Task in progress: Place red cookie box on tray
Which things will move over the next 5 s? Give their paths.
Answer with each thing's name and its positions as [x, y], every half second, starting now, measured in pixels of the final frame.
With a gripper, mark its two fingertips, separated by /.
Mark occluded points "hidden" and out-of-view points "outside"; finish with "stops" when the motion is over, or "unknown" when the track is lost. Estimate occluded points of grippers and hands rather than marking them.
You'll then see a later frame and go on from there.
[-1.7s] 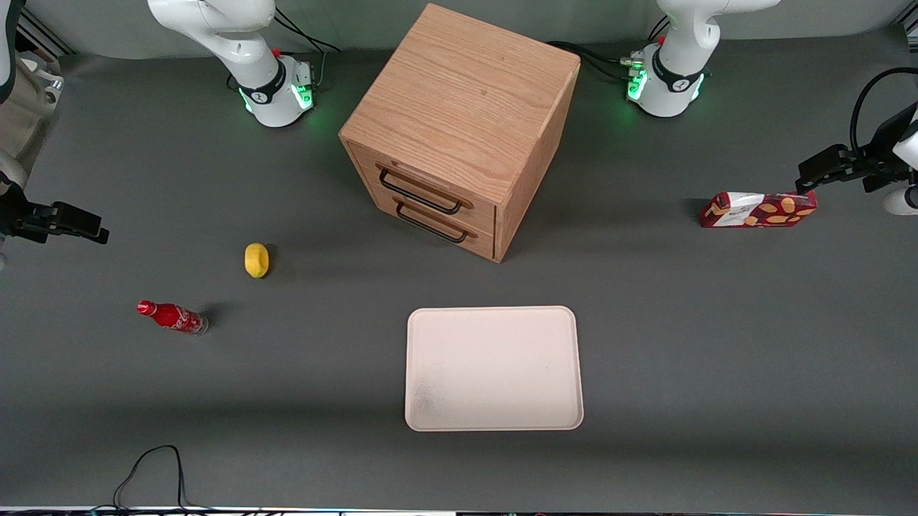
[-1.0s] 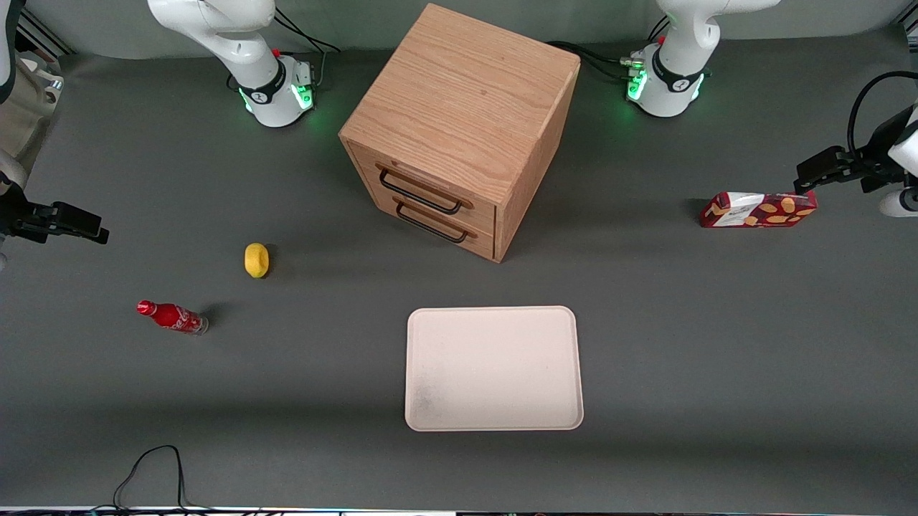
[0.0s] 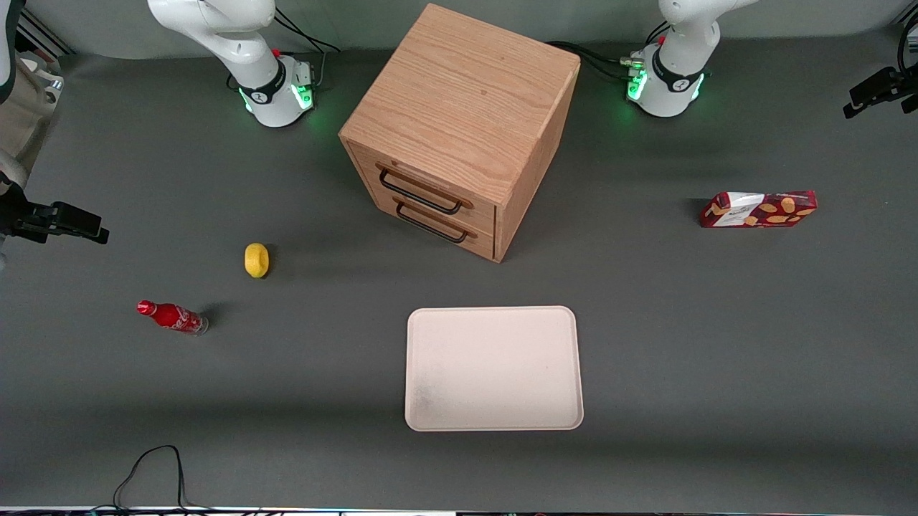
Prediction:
red cookie box: [759, 209] [759, 209] [759, 209] [759, 209] [759, 209] [759, 209] [759, 209] [759, 209] [761, 215] [773, 207] [831, 167]
gripper: [847, 115]/[901, 110] [843, 119]/[886, 96] [858, 131]/[869, 87] [845, 160]/[837, 118] [806, 193]/[797, 157] [783, 212]/[774, 179] [772, 223]/[761, 192] [762, 224]/[754, 202] [756, 215]/[755, 214] [764, 209]/[763, 208] [832, 167]/[832, 165]

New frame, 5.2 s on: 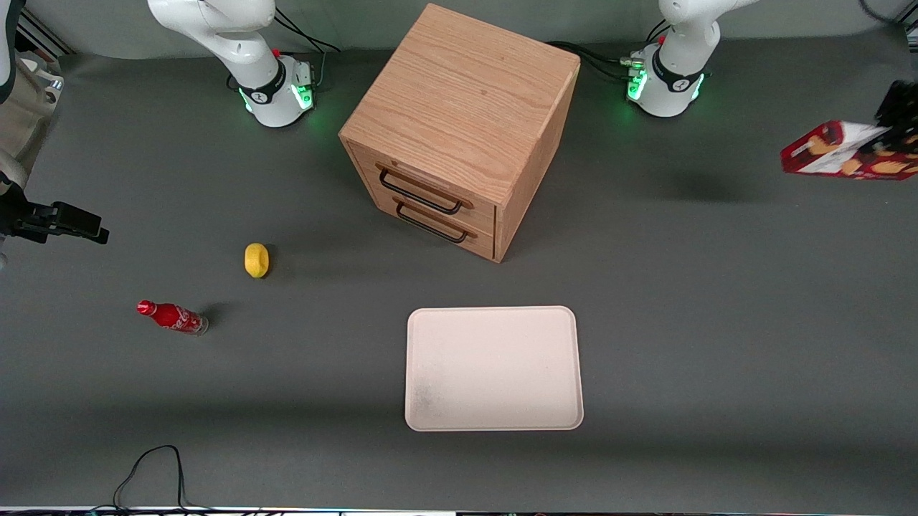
red cookie box: [856, 151] [848, 185] [810, 228] [696, 266] [613, 293] [594, 316] [576, 338] [565, 354] [566, 361] stops
gripper: [864, 150]/[864, 148] [910, 143]/[910, 141] [801, 227]/[801, 226] [679, 266]/[681, 265] [596, 283]/[598, 282] [590, 288]/[592, 288] [571, 330]/[573, 330] [563, 354]/[564, 354] [564, 362]/[566, 362] [550, 364]/[580, 363] [562, 349]/[610, 345]

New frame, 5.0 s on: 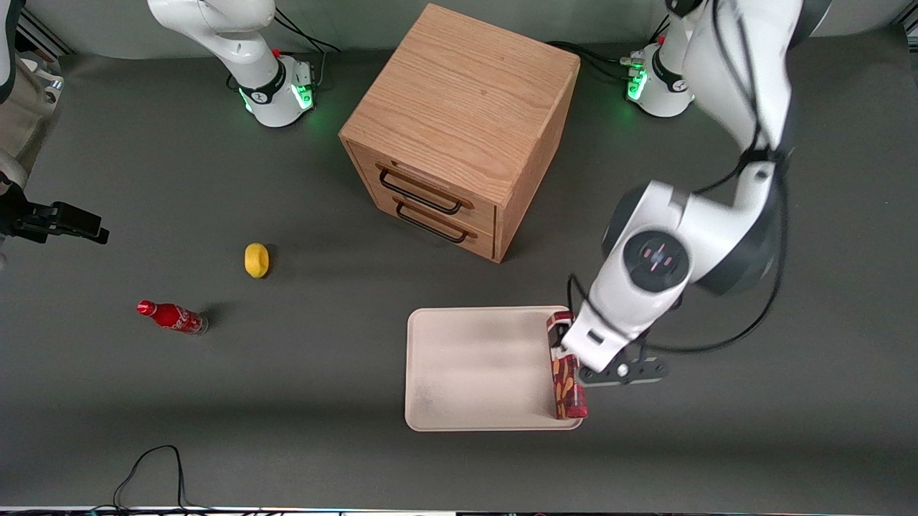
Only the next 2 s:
gripper: [565, 345]/[614, 340] [620, 268]/[681, 261] [728, 235]/[794, 231] [780, 218]/[843, 215] [792, 224]/[854, 220]

